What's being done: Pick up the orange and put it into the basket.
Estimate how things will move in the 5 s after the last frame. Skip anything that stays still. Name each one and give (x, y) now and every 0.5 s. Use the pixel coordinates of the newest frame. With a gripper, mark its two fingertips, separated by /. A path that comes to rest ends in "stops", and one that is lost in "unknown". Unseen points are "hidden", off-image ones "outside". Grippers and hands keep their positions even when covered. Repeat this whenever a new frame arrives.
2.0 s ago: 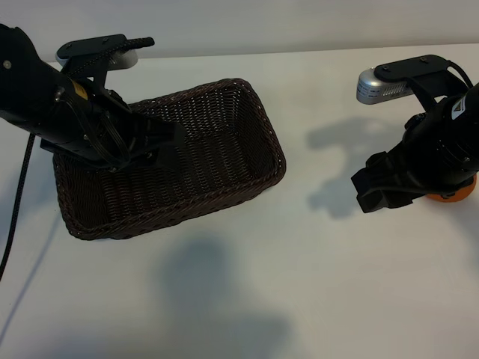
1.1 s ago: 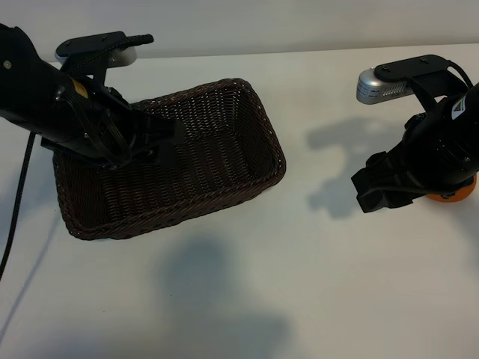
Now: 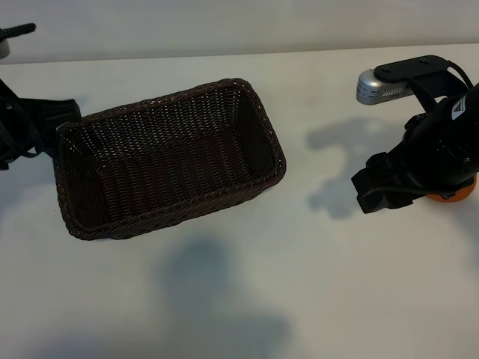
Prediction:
dark brown wicker basket: (170, 159) (170, 159) (170, 159) (170, 159) (170, 159) (170, 159) (177, 163) (187, 170) (168, 164) (182, 132) (205, 124)
robot's left gripper: (7, 158)/(52, 148) (29, 169)/(70, 160) (50, 178)/(88, 169) (45, 183)/(81, 172) (57, 183)/(92, 172) (75, 199)/(108, 189) (84, 195)/(108, 187) (104, 189)/(124, 182) (79, 157)/(98, 148) (90, 131)/(107, 122) (138, 124)/(154, 114)

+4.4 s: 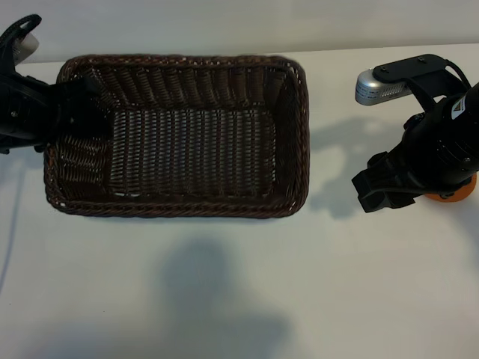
dark brown wicker basket: (177, 136) (200, 121) (226, 137) (241, 147) (244, 151) (248, 155) stops
robot's left gripper: (88, 136)/(106, 126) (124, 121)/(141, 111) (159, 151)/(175, 141) (162, 157)/(177, 147) (162, 164)/(185, 149) (152, 140)/(184, 123) (118, 104)/(153, 91) (9, 106)/(56, 106) outside outside outside

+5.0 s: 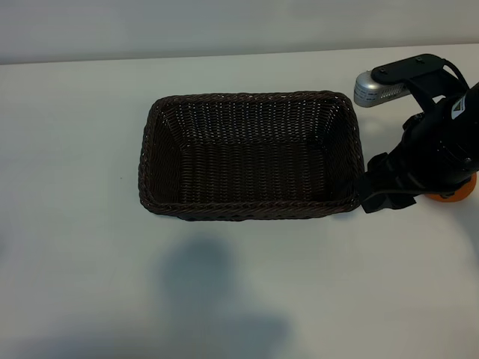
orange: (444, 174) (444, 174) (444, 174) (444, 174) (444, 174) (444, 174) (444, 174) (447, 167) (452, 153) (455, 137) (414, 124)
robot's right gripper: (367, 204)/(399, 192) (366, 202)/(398, 190) (366, 202)/(398, 190) (366, 203)/(398, 190) (379, 182)/(413, 170) (443, 146)/outside (431, 156)/(465, 155) (435, 172)/(458, 171) (446, 174)/(452, 173) (460, 125)/(467, 125) (424, 105)/(431, 104)

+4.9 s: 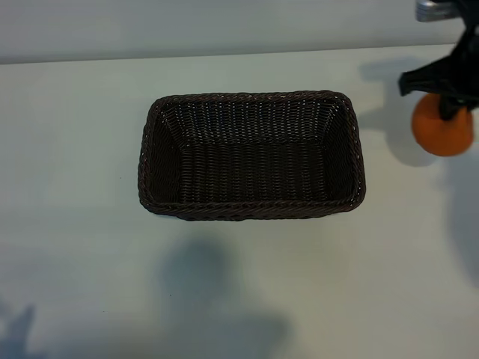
orange: (443, 124) (326, 123) (309, 144) (291, 165) (285, 175) stops
robot's right gripper: (445, 113)/(452, 113) (324, 105)/(331, 103) (283, 126)/(289, 124) (281, 165)/(286, 163) (280, 167)/(286, 163) (268, 179)/(301, 161) (277, 100)/(313, 81) (407, 46)/(447, 35) outside outside outside

